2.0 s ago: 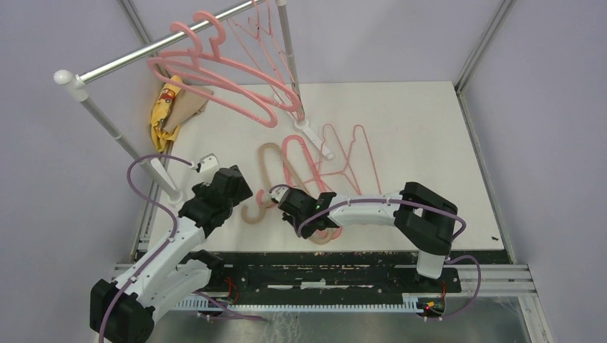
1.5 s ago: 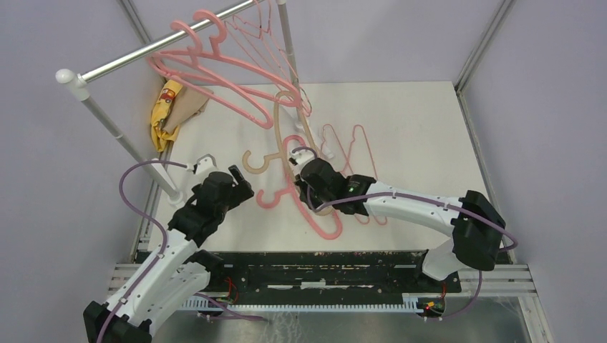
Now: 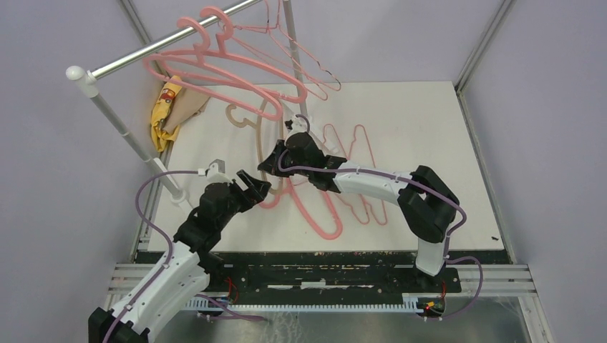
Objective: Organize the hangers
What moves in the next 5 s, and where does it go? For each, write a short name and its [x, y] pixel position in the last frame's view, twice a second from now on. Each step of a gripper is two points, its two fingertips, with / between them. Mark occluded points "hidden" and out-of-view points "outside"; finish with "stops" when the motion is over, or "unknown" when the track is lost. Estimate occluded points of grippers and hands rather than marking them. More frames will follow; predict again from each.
beige plastic hanger: [267, 142] [253, 141] [250, 141] [232, 144] [183, 130] [164, 114] [199, 103] [197, 92] [173, 85] [152, 89] [145, 84]
robot's left gripper: [252, 192]/[269, 183] [255, 192]/[270, 186] [263, 189]/[265, 189] [251, 191]/[251, 191] [219, 179]/[219, 179] [206, 168]/[206, 168] [221, 166]/[221, 166] [218, 157]/[219, 157] [204, 153]/[205, 153] [193, 153]/[193, 152] [188, 143]/[188, 143]
robot's right gripper: [262, 166]/[263, 166] [248, 171]/[249, 171] [244, 175]/[245, 175] [256, 174]/[273, 177] [296, 176]/[321, 170] [302, 179]/[327, 172] [302, 182]/[327, 175] [303, 184]/[328, 176] [302, 186]/[326, 178] stops

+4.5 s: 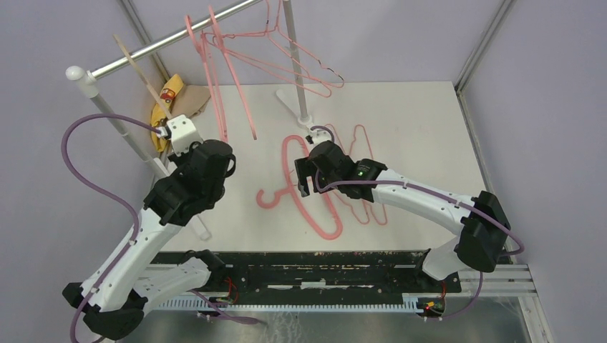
beige plastic hanger: [151, 89] [146, 84] [150, 87] [154, 96] [152, 104] [160, 109] stops
thick pink plastic hanger: [305, 190] [305, 190] [305, 190] [305, 190] [305, 190] [305, 190] [297, 191] stops
robot's left gripper: [193, 152]/[193, 152] [189, 143]/[189, 143] [190, 156]/[211, 146] [195, 177]/[224, 165] [200, 184]/[228, 173] [200, 185]/[228, 174] [203, 185]/[230, 175] [205, 186]/[231, 175] stops
robot's right gripper: [300, 186]/[324, 178] [299, 188]/[323, 179] [298, 189]/[322, 180] [292, 207]/[314, 195] [286, 215]/[304, 202] [295, 208]/[307, 199] [289, 209]/[294, 206] [299, 193]/[319, 181] [339, 182]/[353, 178] [341, 182]/[351, 179] [348, 183]/[348, 183]

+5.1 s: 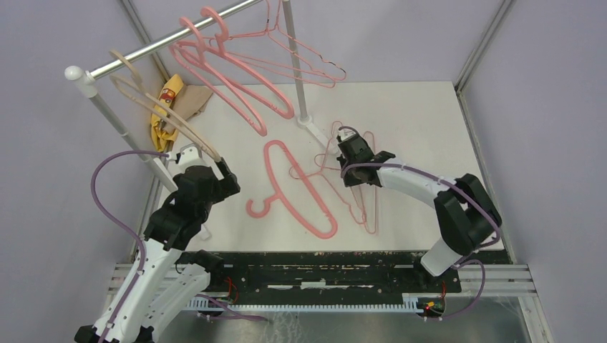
thin pink wire hanger: [360, 179] [347, 172] [334, 162] [320, 142] [302, 111] [290, 89] [290, 83] [287, 76] [281, 74] [275, 73] [271, 72]
robot's left gripper: [208, 186]/[234, 176] [209, 186]/[235, 176] [209, 186]/[235, 176] [207, 186]/[233, 175] [206, 183]/[232, 172] [206, 182]/[232, 172] [206, 182]/[232, 172] [206, 183]/[232, 172] [202, 182]/[229, 171] [216, 169]/[240, 163] [234, 164]/[257, 161]
robot's right gripper: [348, 180]/[348, 180] [343, 172]/[343, 172] [324, 155]/[324, 155] [312, 127]/[312, 127] [299, 96]/[299, 96] [286, 79]/[286, 79] [291, 90]/[291, 90] [285, 66]/[285, 66] [271, 62]/[271, 62] [269, 64]/[269, 64] [269, 67]/[269, 67]

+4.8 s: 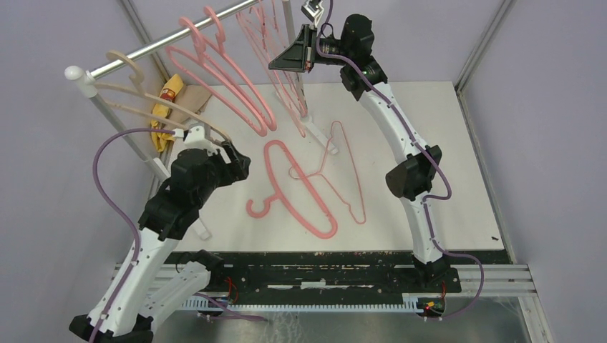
thin pink wire hanger: [271, 72] [271, 71] [270, 68] [267, 64] [263, 61] [259, 57] [260, 57] [263, 57] [264, 59] stops
robot's left gripper: [226, 163]/[249, 159] [261, 173]/[286, 175] [270, 168]/[296, 170] [276, 166]/[302, 168] [276, 165]/[302, 167] [275, 163]/[302, 165] [274, 163]/[300, 165] [272, 163]/[299, 164] [266, 168]/[295, 169] [256, 180]/[286, 180] [255, 184]/[285, 183]
robot's right gripper: [269, 66]/[269, 66] [268, 68]/[268, 68] [268, 61]/[268, 61] [259, 59]/[259, 59] [256, 52]/[256, 52] [252, 49]/[252, 49] [253, 46]/[253, 46] [251, 47]/[260, 48] [266, 67]/[281, 66] [305, 107]/[324, 99] [330, 196]/[343, 190]

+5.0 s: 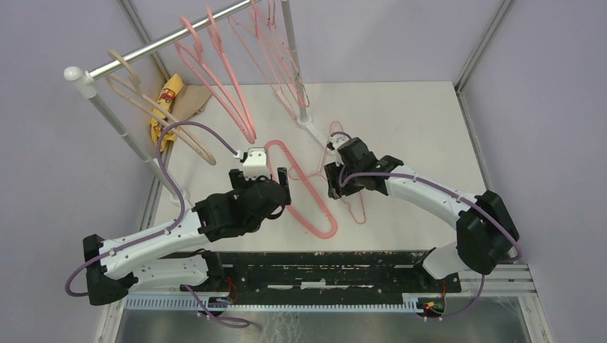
thin pink wire hanger: [266, 63] [264, 64] [262, 64] [269, 57] [267, 57] [269, 56] [275, 52] stops
thin pink wire hanger: [338, 172] [338, 172] [341, 173] [339, 166] [326, 163] [313, 144] [296, 109] [283, 88] [280, 83] [289, 99] [294, 115]
robot's left gripper: [255, 184]/[285, 183] [253, 188]/[282, 186] [250, 192]/[279, 190] [249, 193]/[278, 191] [251, 194]/[279, 192] [251, 195]/[279, 192] [249, 196]/[277, 193] stops
robot's right gripper: [330, 194]/[343, 189] [335, 202]/[346, 197] [341, 199]/[341, 199] [339, 186]/[339, 186] [329, 179]/[329, 179] [323, 164]/[323, 164] [301, 122]/[301, 122] [283, 95]/[283, 95] [286, 101]/[286, 101] [301, 117]/[301, 117] [306, 136]/[306, 136]

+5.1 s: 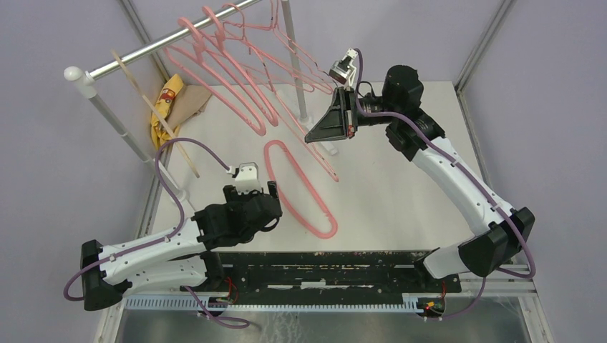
thin pink wire hanger: [295, 118] [287, 107] [275, 88] [263, 70] [256, 66] [266, 60] [273, 53] [275, 51] [278, 48] [276, 50] [272, 55]
robot's left gripper: [248, 200]/[276, 197] [249, 200]/[277, 198] [248, 200]/[276, 197] [241, 200]/[269, 197] [236, 201]/[264, 197] [233, 202]/[262, 198] [231, 202]/[259, 198] [231, 203]/[260, 198] [233, 204]/[262, 199] stops
robot's right gripper: [306, 138]/[306, 138] [301, 124]/[301, 124] [289, 103]/[289, 103] [269, 87]/[269, 87] [254, 86]/[254, 86] [268, 84]/[268, 84] [292, 66]/[292, 66] [301, 66]/[302, 69] [289, 81]/[297, 78] [267, 99]/[283, 92] [293, 131]/[313, 119]

